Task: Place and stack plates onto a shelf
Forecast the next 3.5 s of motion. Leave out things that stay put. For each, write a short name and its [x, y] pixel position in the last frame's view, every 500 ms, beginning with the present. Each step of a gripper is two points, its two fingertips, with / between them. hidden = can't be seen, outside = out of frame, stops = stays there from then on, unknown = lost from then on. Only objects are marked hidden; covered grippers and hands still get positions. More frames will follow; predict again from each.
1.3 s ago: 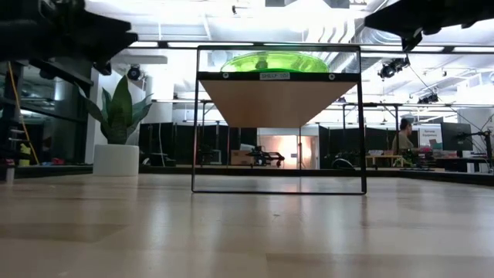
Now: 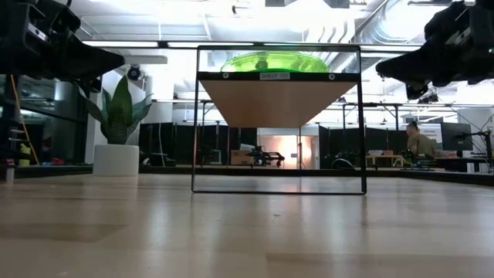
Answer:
robot's right gripper: [377, 67]/[377, 67] [378, 96]/[378, 96] [379, 97]/[379, 97] [384, 55]/[384, 55] [383, 64]/[383, 64] stops

